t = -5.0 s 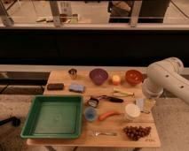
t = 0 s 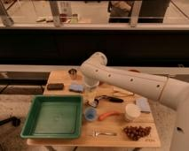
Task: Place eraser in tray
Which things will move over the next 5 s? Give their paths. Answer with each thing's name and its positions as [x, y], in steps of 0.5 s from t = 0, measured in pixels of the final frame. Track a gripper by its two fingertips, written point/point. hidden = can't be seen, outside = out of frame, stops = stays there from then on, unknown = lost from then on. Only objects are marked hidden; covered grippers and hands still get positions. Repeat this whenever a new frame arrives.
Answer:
robot's right gripper: [90, 101]/[83, 83] [86, 100]/[79, 84] [85, 99]/[78, 82] [83, 99]/[76, 82] [81, 98]/[75, 81] [77, 97]/[71, 80] [66, 94]/[60, 78] [64, 92]/[58, 76] [60, 92]/[54, 76] stops

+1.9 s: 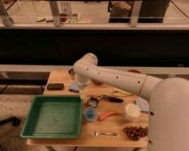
robot's right gripper: [81, 98]/[75, 82] [79, 97]/[73, 81] [68, 95]/[61, 78] [64, 92]/[58, 75] [60, 92]/[54, 76] [60, 92]/[54, 76] [60, 92]/[54, 76] [60, 94]/[53, 78] [57, 94]/[51, 78] [49, 87]/[41, 72] [52, 88]/[49, 73]

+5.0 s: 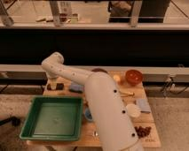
black eraser: [55, 87] [55, 87] [55, 87] [55, 87] [55, 87] [56, 85] [50, 79] [45, 85] [44, 92] hidden [52, 103]
robot's right gripper: [52, 88]/[49, 73] [52, 94]/[53, 78] [56, 92]/[57, 77] [57, 93]/[59, 79] [57, 90]/[58, 83] [58, 86]/[58, 85] [52, 81]/[52, 80] [47, 86]/[47, 84] [47, 93]/[47, 91] [54, 101]/[54, 100] [56, 105]/[56, 104]

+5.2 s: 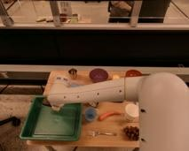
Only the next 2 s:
black eraser: [52, 103] [50, 104] [48, 104] [47, 105] [47, 111]
robot's right gripper: [56, 104]/[56, 103] [57, 102]/[58, 100] [55, 102]/[55, 101] [52, 106]/[53, 105] [52, 112]/[53, 111]

